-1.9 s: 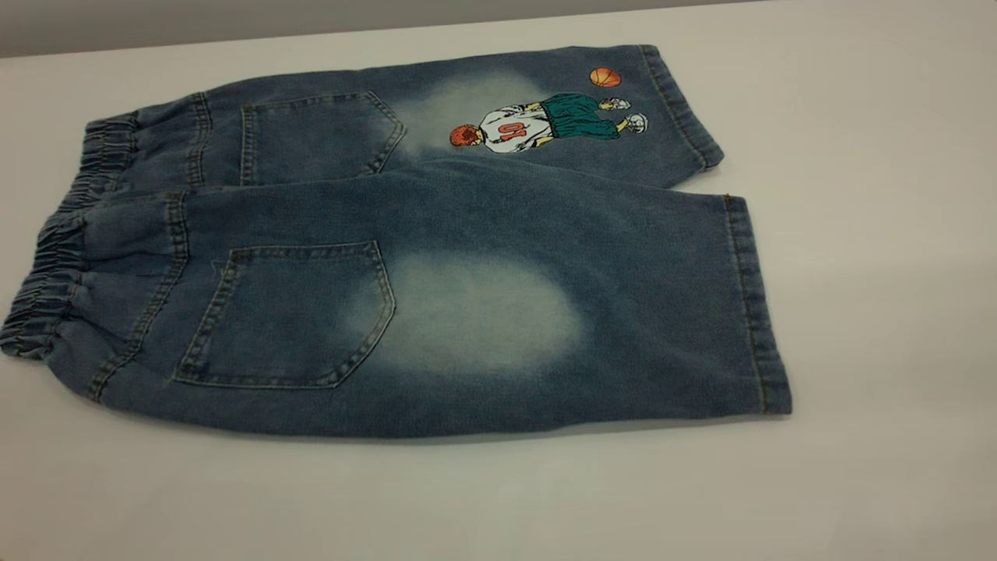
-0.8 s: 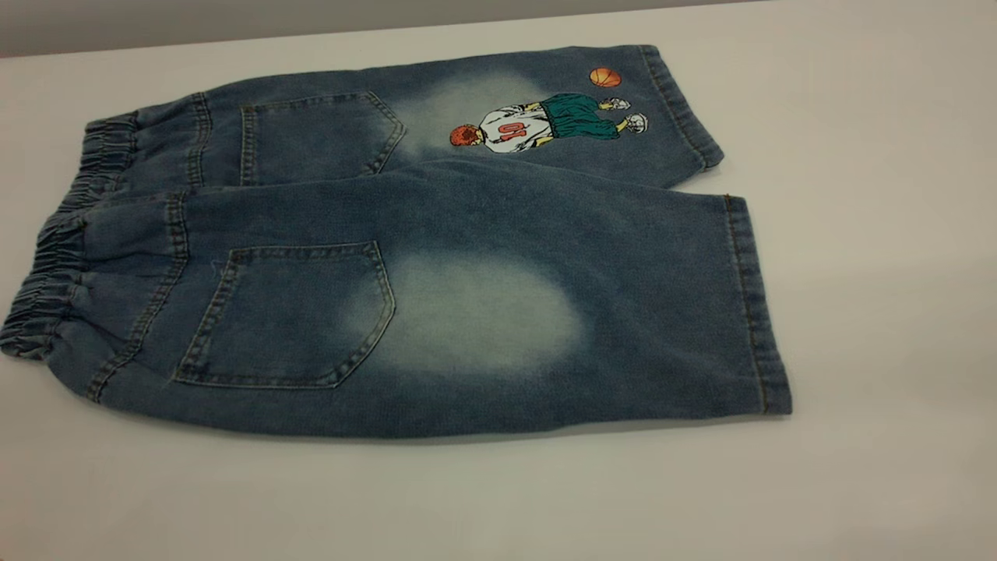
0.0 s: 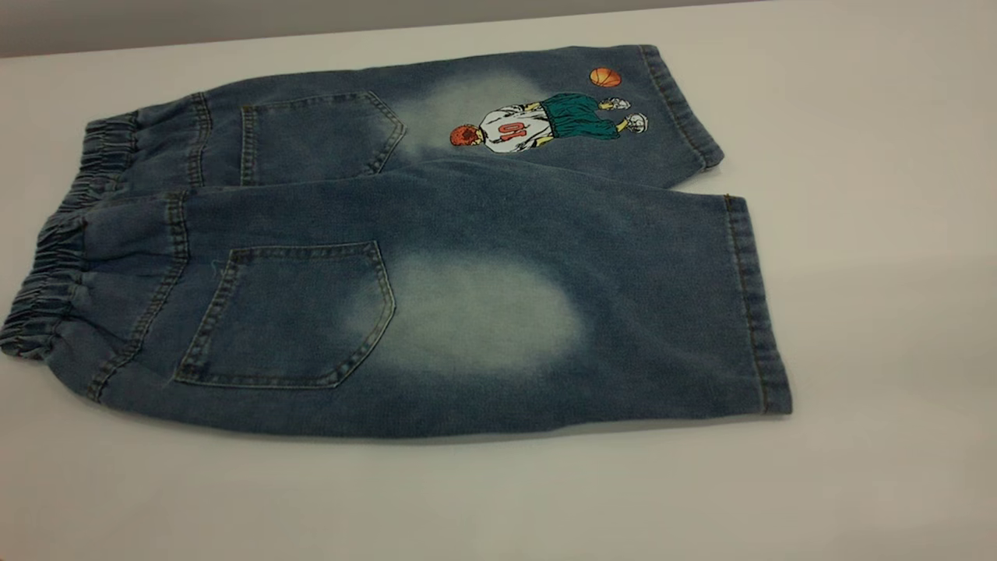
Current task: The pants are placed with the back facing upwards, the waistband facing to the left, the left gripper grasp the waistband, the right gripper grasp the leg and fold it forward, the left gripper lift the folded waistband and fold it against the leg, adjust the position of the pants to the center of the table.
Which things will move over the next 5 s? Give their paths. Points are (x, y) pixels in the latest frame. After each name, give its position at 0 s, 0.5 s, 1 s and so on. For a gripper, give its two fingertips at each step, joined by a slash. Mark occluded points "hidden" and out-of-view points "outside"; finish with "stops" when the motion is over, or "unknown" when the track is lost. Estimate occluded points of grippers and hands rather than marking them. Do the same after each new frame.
left gripper: outside outside outside outside (19, 302)/(0, 335) (48, 308)/(11, 335) (69, 320)/(32, 334) (79, 307)/(55, 314) (88, 269)/(76, 277) (91, 260)/(82, 268) (92, 259)/(83, 267)
right gripper: outside outside outside outside outside outside outside outside (802, 279)/(868, 309) (772, 354)/(834, 383) (736, 383)/(786, 411)

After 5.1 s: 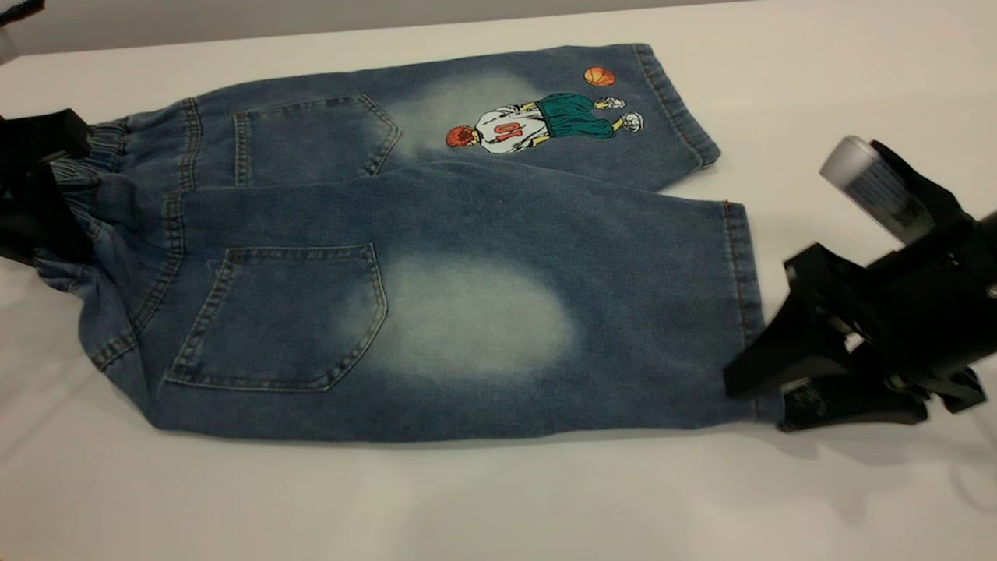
blue denim pants: (408, 254) (407, 254) (408, 257) (408, 298) (405, 324) (428, 237) (385, 169) (362, 159) (343, 140) (340, 143) (349, 152)
left gripper: (92, 259)/(83, 266) (93, 264)/(84, 271) (90, 271)/(81, 279) (56, 324)/(47, 331) (8, 335)/(0, 343) (41, 202)/(33, 211) (32, 67)/(24, 76) (49, 102)/(41, 115) (61, 106)/(53, 117) (36, 106)/(28, 118) (70, 140)/(61, 153)
right gripper: (728, 383)/(774, 411) (711, 361)/(738, 378) (707, 326)/(721, 337) (776, 375)/(795, 386) (860, 337)/(877, 349) (833, 122)/(849, 135) (731, 40)/(747, 51) outside outside (600, 6)/(612, 13) (623, 24)/(633, 33)

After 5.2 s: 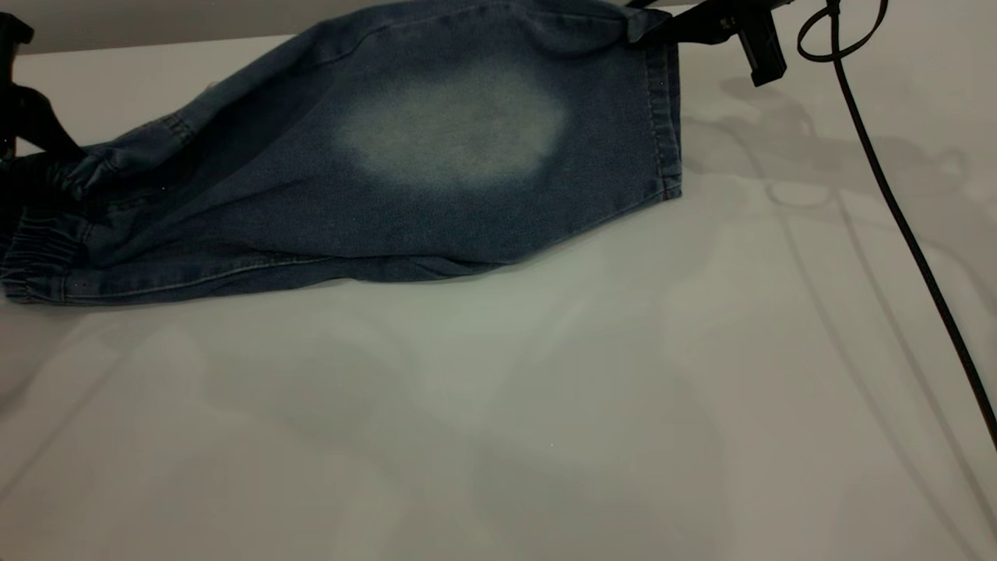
blue denim pants: (352, 156) (346, 174) (343, 178) (343, 178) (343, 178) (343, 178) (370, 174) (422, 165) stops
left gripper: (84, 154)/(75, 167) (87, 89)/(46, 127) outside outside outside outside outside outside (52, 191)/(6, 242) (105, 197)/(43, 245) (158, 202)/(79, 248)
right gripper: (632, 31)/(642, 41) (574, 1)/(605, 16) (466, 36)/(525, 86) (344, 72)/(438, 83) (305, 136)/(395, 133) (309, 190)/(394, 175) (406, 201)/(483, 177) (485, 160)/(558, 139) (463, 116)/(535, 101) (455, 94)/(528, 79) (447, 72)/(522, 58)

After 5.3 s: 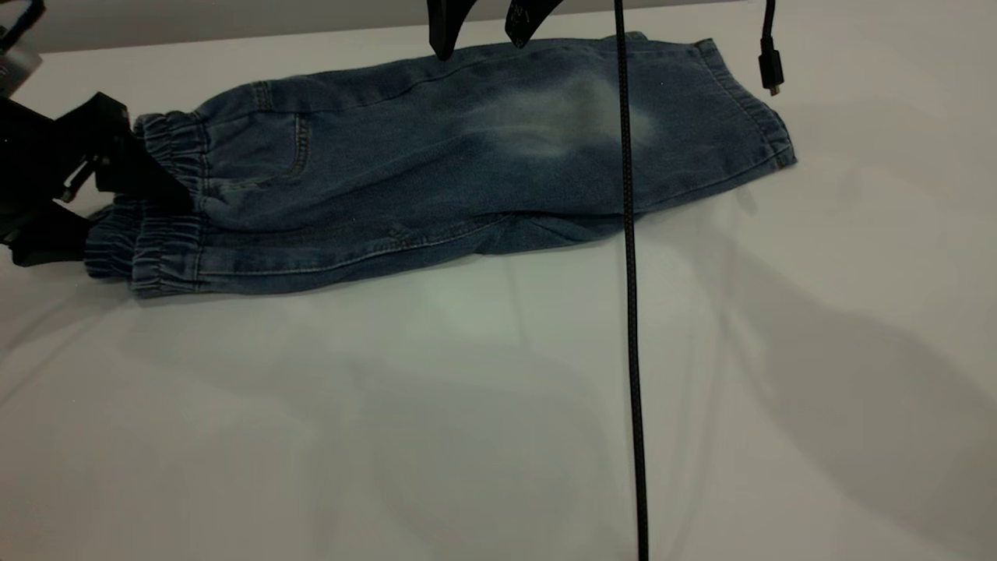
left gripper: (192, 206)/(103, 249) (191, 189)/(108, 234) (190, 173)/(113, 219) (180, 179)/(102, 226) (156, 214)/(71, 261) (133, 249)/(41, 296) (137, 257)/(43, 302) (156, 249)/(63, 291) (175, 241)/(84, 281) (154, 255)/(110, 265) (131, 204)/(114, 211)
right gripper: (442, 58)/(517, 44) (439, 58)/(514, 46) (435, 59)/(511, 49) (432, 59)/(508, 50) (430, 59)/(505, 50) (428, 59)/(503, 50) (426, 59)/(501, 51) (424, 59)/(499, 52) (422, 59)/(497, 53) (415, 59)/(489, 54) (400, 102)/(473, 99)

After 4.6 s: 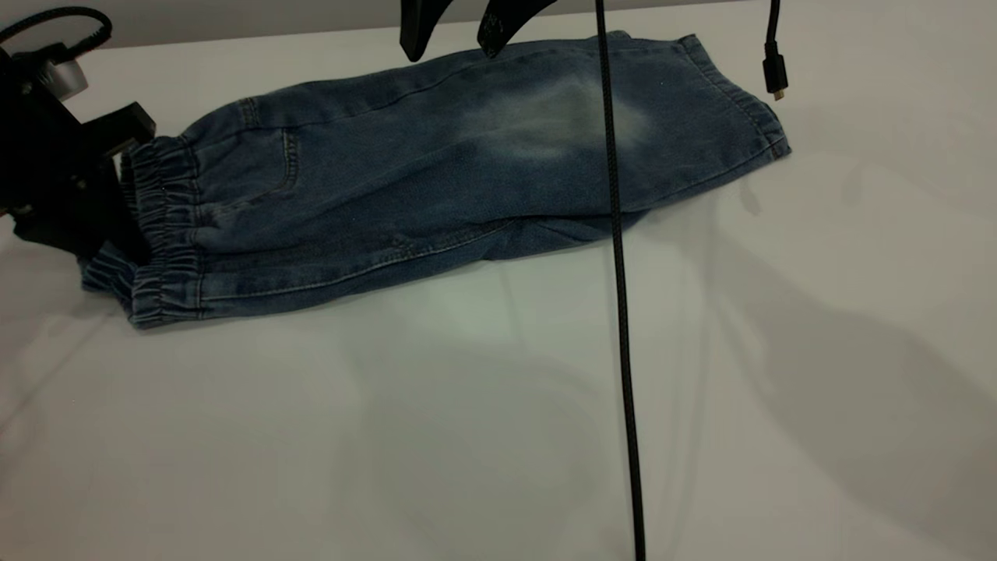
blue denim pants: (421, 173) (414, 162) (401, 150) (392, 140) (388, 143) (394, 150) (414, 149) (446, 155) (469, 160) stops
left gripper: (148, 259)/(115, 262) (128, 190)/(114, 197) (125, 99)/(113, 109) (102, 50)/(91, 61) (70, 31)/(59, 42) outside outside outside outside (564, 55)/(545, 55) outside
right gripper: (413, 59)/(488, 55) (394, 114)/(468, 110) (321, 194)/(400, 183) (383, 139)/(454, 119) (437, 156)/(500, 132) (419, 129)/(482, 109) (430, 47)/(492, 30) outside outside outside outside

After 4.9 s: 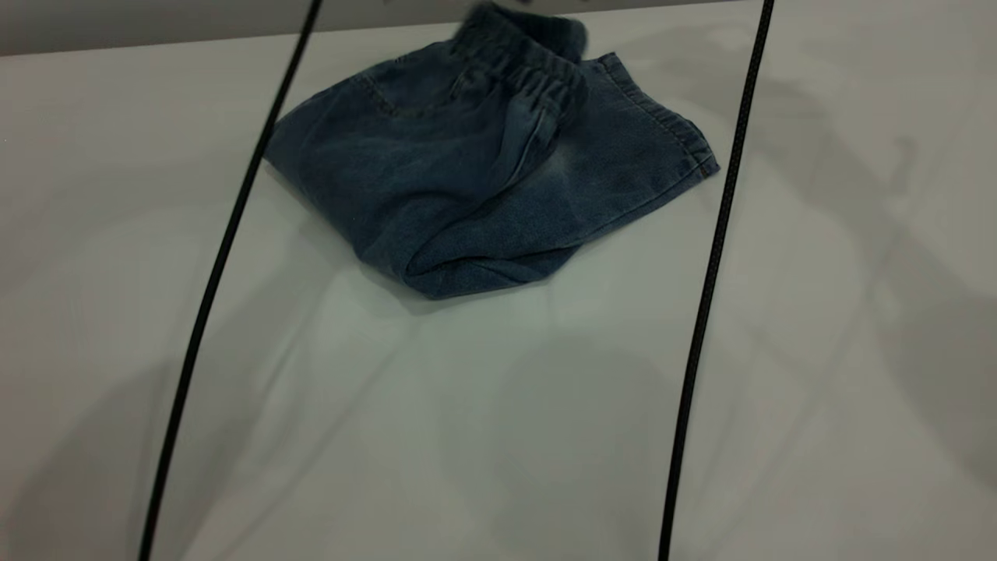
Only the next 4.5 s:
blue denim pants: (475, 162) (475, 162) (475, 162) (475, 167) (473, 175) (461, 193) (448, 212) stops
right gripper: outside outside (424, 95)/(480, 65) (439, 146)/(502, 117) (442, 185)/(516, 163) (416, 185)/(499, 182) (393, 184)/(469, 199) outside outside outside

